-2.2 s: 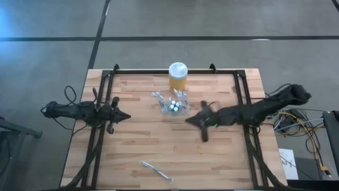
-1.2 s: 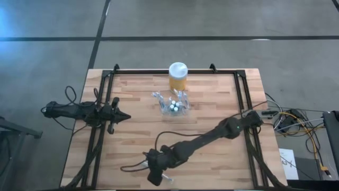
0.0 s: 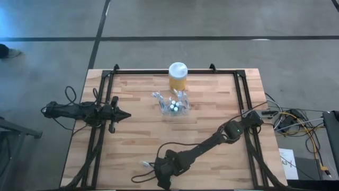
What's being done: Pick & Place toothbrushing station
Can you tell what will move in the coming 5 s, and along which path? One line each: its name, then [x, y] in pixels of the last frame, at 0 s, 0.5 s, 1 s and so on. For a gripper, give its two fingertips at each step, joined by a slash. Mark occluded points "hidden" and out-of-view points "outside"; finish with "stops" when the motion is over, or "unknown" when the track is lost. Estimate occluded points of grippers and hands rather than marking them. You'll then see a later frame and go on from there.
wrapped toothbrush: [157, 171] [158, 161] [159, 156] [150, 143] [157, 120] [156, 115] [151, 111] [150, 111] [150, 111] [143, 111] [137, 113]
robot's left gripper: [130, 115]/[130, 116] [131, 116]/[131, 117] [131, 116]/[131, 117] [132, 116]/[131, 116] [130, 108]/[131, 111] [135, 102]/[136, 111] [138, 99]/[139, 109] [143, 100]/[144, 111] [146, 106]/[146, 108] [144, 107]/[144, 108] [138, 110]/[138, 110]
robot's right gripper: [161, 172]/[163, 165] [163, 159]/[164, 154] [163, 155]/[164, 155] [159, 141]/[159, 141] [159, 120]/[159, 120] [153, 113]/[153, 113] [148, 110]/[148, 110] [148, 111]/[148, 110] [148, 111]/[148, 111] [151, 112]/[151, 105] [177, 106]/[177, 103]

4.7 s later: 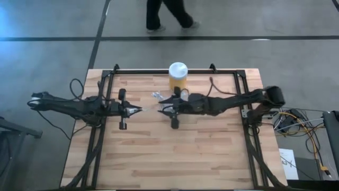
wrapped toothbrush: [138, 110] [136, 115] [143, 114] [153, 109] [162, 104] stops
robot's left gripper: [140, 107]/[140, 108] [138, 112]/[138, 113] [143, 120]/[142, 121] [159, 101]/[159, 102] [167, 100]/[167, 100] [169, 103]/[169, 104] [167, 102]/[168, 105] [155, 102]/[155, 109] [134, 106]/[134, 107] [132, 107]/[132, 107] [132, 110]/[132, 110]
robot's right gripper: [157, 110]/[158, 102] [188, 104]/[188, 104] [204, 105]/[204, 105] [207, 106]/[207, 106] [208, 108]/[208, 108] [208, 108]/[208, 108] [208, 108]/[208, 107] [208, 108]/[208, 107] [209, 107]/[209, 107] [212, 103]/[212, 103] [215, 104]/[215, 103]

